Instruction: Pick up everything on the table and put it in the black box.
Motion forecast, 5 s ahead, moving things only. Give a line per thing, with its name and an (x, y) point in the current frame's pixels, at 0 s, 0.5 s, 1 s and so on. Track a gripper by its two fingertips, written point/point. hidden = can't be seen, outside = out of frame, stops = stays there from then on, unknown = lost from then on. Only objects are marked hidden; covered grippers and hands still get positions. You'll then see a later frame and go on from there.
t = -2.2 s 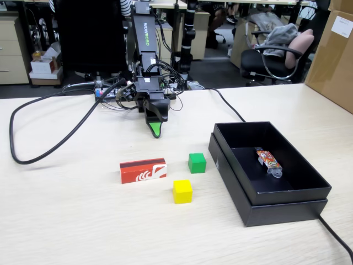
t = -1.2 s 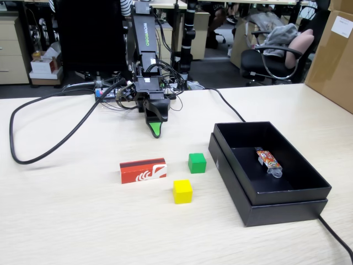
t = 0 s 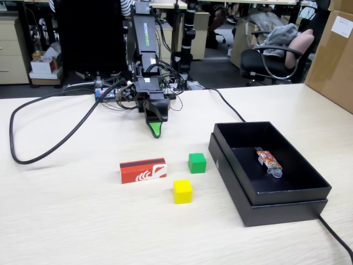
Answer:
black robot gripper: (157, 137)/(164, 121) (157, 137)/(164, 121) (157, 137)/(164, 121) (157, 137)/(164, 121) (157, 137)/(164, 121) (157, 137)/(164, 121) (157, 137)/(164, 121) (157, 137)/(164, 121) (156, 125)/(163, 119) (166, 114)/(177, 113) (184, 105)/(200, 105)

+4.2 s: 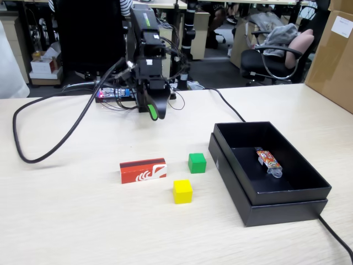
green cube: (197, 163) (197, 163) (197, 163) (197, 163) (197, 163) (197, 163) (194, 161) (195, 84) (239, 91) (239, 109) (234, 120)
black robot gripper: (155, 120)/(162, 118) (173, 111)/(186, 110) (188, 109)/(205, 112) (187, 140)/(202, 155) (190, 156)/(206, 174) (192, 159)/(202, 174) (191, 158)/(197, 172) (191, 87)/(200, 91) (233, 96)/(249, 98) (231, 111)/(248, 116) (227, 120)/(243, 127)

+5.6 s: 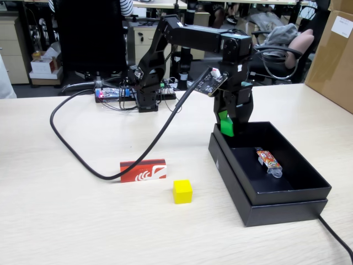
green cube: (229, 127) (232, 142) (233, 150) stops
small red and white box: (143, 171) (143, 171) (143, 171) (143, 171) (143, 170) (156, 148) (210, 105) (248, 116) (251, 144) (246, 155) (244, 160)
black robot gripper: (223, 126)/(238, 134) (192, 124)/(207, 130) (161, 126)/(172, 132) (145, 153)/(148, 165) (143, 164)/(145, 177) (154, 148)/(158, 159) (204, 108)/(216, 113) (241, 118)/(256, 124) (231, 137)/(246, 146) (201, 138)/(216, 146) (169, 162)/(180, 174)

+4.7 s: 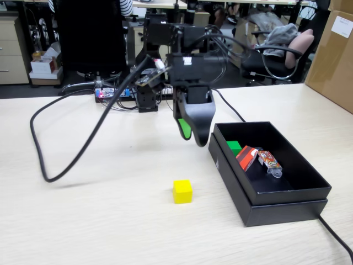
yellow cube: (183, 192) (183, 192) (183, 193) (181, 190) (178, 186) (176, 181) (203, 121) (222, 120) (238, 136) (243, 145) (243, 147)
black robot gripper: (187, 139)/(202, 146) (172, 168)/(184, 180) (178, 179)/(192, 192) (177, 181)/(190, 195) (173, 181)/(186, 196) (173, 179)/(180, 193) (198, 124)/(211, 130) (217, 122)/(231, 127) (231, 136)/(247, 142) (235, 137)/(261, 138) (205, 122)/(230, 119)

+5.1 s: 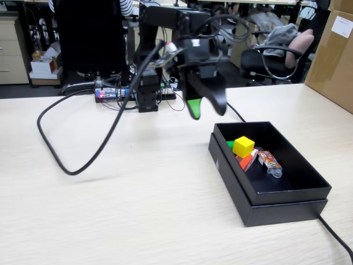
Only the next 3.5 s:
black robot gripper: (197, 119)/(222, 115) (167, 129)/(183, 124) (163, 136)/(172, 129) (160, 139)/(168, 129) stops

